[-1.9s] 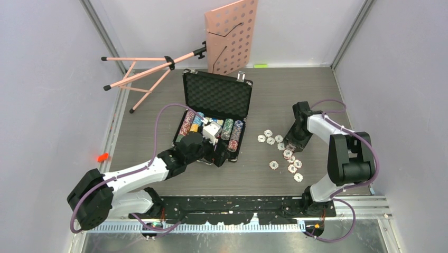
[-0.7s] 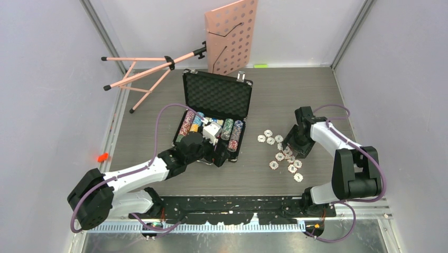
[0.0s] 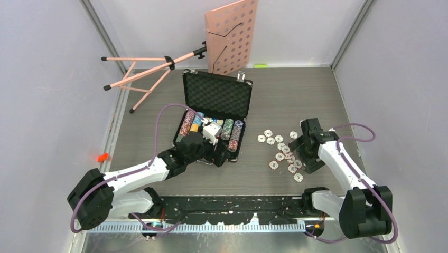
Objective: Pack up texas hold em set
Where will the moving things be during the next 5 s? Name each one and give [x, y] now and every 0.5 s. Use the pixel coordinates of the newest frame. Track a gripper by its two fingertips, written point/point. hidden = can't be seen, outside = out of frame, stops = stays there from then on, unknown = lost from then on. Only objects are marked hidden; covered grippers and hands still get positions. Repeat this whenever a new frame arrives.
right gripper: [289, 146]/[309, 173] [284, 145]/[302, 169] stops

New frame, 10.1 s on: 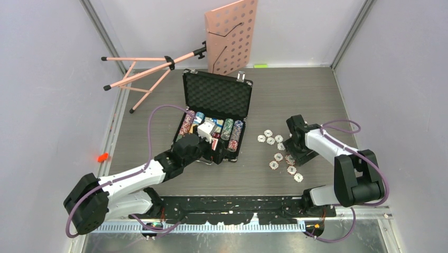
white poker chip: [290, 159] [289, 158] [285, 155] [283, 156] [283, 157] [279, 156] [276, 152] [273, 148] [270, 144] [270, 143] [254, 142]
white poker chip: [278, 157] [278, 157] [276, 156] [274, 156] [274, 156] [271, 156] [269, 157] stops
left gripper: [218, 164]/[225, 150] [218, 164]/[225, 150] [218, 164]/[225, 150] [218, 165]/[226, 152] [218, 165]/[226, 152] [218, 165]/[226, 152] [234, 160]/[238, 149] [252, 153]/[251, 145] [267, 148]/[263, 142] [269, 146]/[267, 143] [254, 142]/[253, 140]
right gripper: [283, 144]/[298, 166] [283, 144]/[296, 163] [283, 145]/[294, 158] [280, 147]/[292, 162] [276, 146]/[290, 161] [275, 147]/[287, 159] [273, 145]/[283, 156] [270, 141]/[279, 152] [267, 139]/[275, 150] [267, 138]/[275, 150] [267, 130]/[280, 142]

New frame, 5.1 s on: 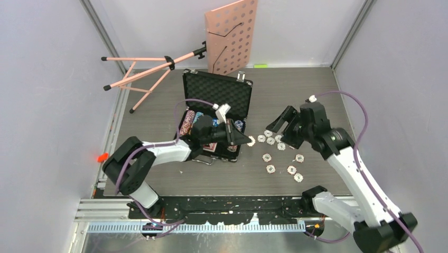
white poker chip: [251, 141] [246, 149] [244, 153] [236, 158] [228, 159] hidden hidden hidden hidden hidden hidden
left gripper: [251, 142]/[250, 140] [247, 150]/[245, 147] [244, 153]/[243, 150] [235, 160]/[236, 156] [227, 159]/[229, 155] [230, 155]/[232, 152] stops
right gripper: [267, 128]/[281, 140] [250, 142]/[259, 145] [249, 145]/[255, 149] [259, 136]/[269, 146] [260, 142]/[270, 151] [259, 146]/[270, 155] stops

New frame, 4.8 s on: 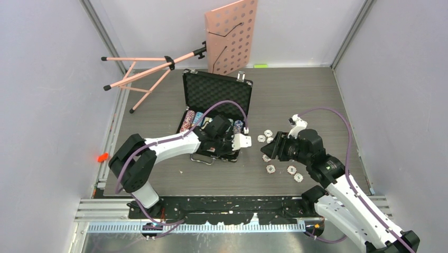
white poker chip: [267, 157] [267, 157] [267, 157] [267, 157] [267, 157] [268, 158] [271, 159] [271, 159] [270, 158] [263, 154] [254, 152]
left gripper: [230, 154]/[232, 150] [228, 152]/[232, 147] [224, 160]/[234, 153] [220, 155]/[227, 143] [214, 151]/[218, 137] [217, 149]/[218, 134] [226, 148]/[227, 133] [226, 147]/[226, 132] [230, 146]/[229, 132] [245, 142]/[240, 131] [253, 143]/[249, 134]
right gripper: [260, 149]/[270, 158] [260, 150]/[270, 159] [260, 154]/[276, 158] [262, 155]/[276, 157] [261, 156]/[275, 158] [261, 155]/[276, 157] [262, 152]/[278, 154] [264, 154]/[279, 156] [265, 155]/[277, 157] [260, 152]/[269, 155] [250, 150]/[258, 154]

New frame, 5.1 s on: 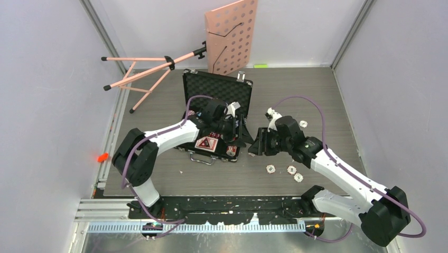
white poker chip: [252, 152] [246, 168] [241, 184] [240, 185] hidden hidden hidden hidden hidden hidden hidden
left gripper: [252, 145]/[250, 138] [246, 146]/[244, 140] [240, 148]/[238, 142] [238, 186]/[250, 167] [244, 194]/[254, 182] [243, 190]/[248, 183] [237, 186]/[241, 179] [227, 180]/[235, 164] [216, 171]/[223, 161] [217, 172]/[225, 163] [218, 172]/[226, 164]
right gripper: [249, 150]/[256, 154] [249, 150]/[258, 155] [249, 150]/[259, 155] [261, 156]/[274, 159] [265, 156]/[278, 160] [266, 158]/[279, 162] [267, 160]/[281, 164] [264, 161]/[281, 167] [262, 164]/[279, 170] [262, 166]/[279, 172] [263, 167]/[279, 174]

